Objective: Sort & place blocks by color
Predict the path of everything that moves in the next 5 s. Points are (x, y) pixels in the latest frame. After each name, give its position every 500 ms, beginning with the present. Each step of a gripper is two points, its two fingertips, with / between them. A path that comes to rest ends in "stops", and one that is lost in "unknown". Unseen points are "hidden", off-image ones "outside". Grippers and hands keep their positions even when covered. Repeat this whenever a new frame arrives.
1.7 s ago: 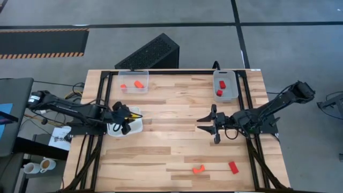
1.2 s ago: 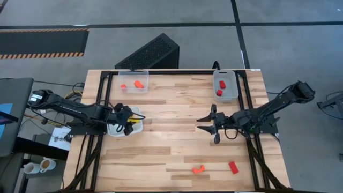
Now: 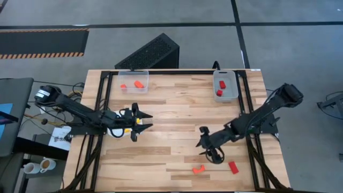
orange arch block: (199, 169) (199, 169) (199, 169) (199, 169) (199, 169) (199, 168) (190, 148) (181, 126) (177, 116) stops
robot's left gripper: (153, 117)/(153, 124) (157, 121)/(158, 128) (158, 121)/(158, 128) (158, 121)/(158, 127) (158, 121)/(158, 127) (158, 121)/(158, 128) (158, 122)/(158, 128) (159, 116)/(160, 123) (169, 115)/(172, 122) (173, 109)/(177, 116) (174, 110)/(176, 114)
robot's right gripper: (200, 154)/(197, 146) (200, 162)/(197, 155) (199, 162)/(197, 155) (202, 165)/(199, 159) (204, 176)/(200, 165) (203, 170)/(200, 161) (195, 152)/(195, 148) (182, 124)/(183, 121) (179, 117)/(181, 112) stops

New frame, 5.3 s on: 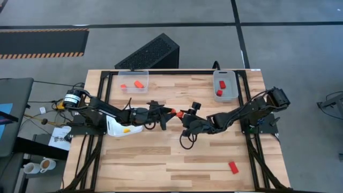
orange arch block: (177, 113) (156, 96) (135, 83) hidden hidden hidden (124, 87) stops
robot's left gripper: (174, 111)/(175, 113) (169, 105)/(171, 107) (133, 81)/(136, 82) (128, 82)/(131, 83) (129, 78)/(136, 81) (145, 85)/(149, 90) (151, 98)/(154, 104) (154, 95)/(157, 102) (154, 95)/(157, 102) (155, 96)/(158, 103) (156, 99)/(158, 106)
robot's right gripper: (179, 117)/(181, 112) (179, 118)/(182, 110) (183, 115)/(187, 108) (184, 115)/(187, 108) (189, 115)/(192, 108) (205, 129)/(207, 122) (211, 144)/(215, 137) (222, 158)/(229, 152) (228, 166)/(237, 162) (235, 168)/(239, 165) (213, 139)/(214, 137)

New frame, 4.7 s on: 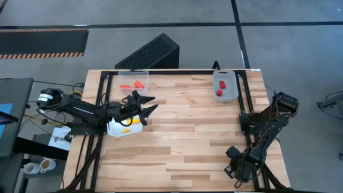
red rectangular block: hidden hidden (231, 86) (228, 92) (227, 93) hidden (227, 93) stops
robot's left gripper: (155, 98)/(158, 104) (156, 99)/(158, 106) (156, 100)/(158, 106) (157, 100)/(159, 107) (157, 102)/(158, 109) (141, 97)/(142, 105) (131, 95)/(133, 103) (129, 101)/(130, 108) (133, 113)/(133, 114) stops
robot's right gripper: (233, 166)/(235, 163) (211, 113)/(213, 111) (227, 83)/(230, 82) (222, 86)/(228, 85) (208, 90)/(211, 86) (208, 107)/(208, 103) (212, 108)/(212, 105) (214, 108)/(214, 105) (212, 112)/(212, 110) (211, 115)/(211, 114) (211, 115)/(211, 114)

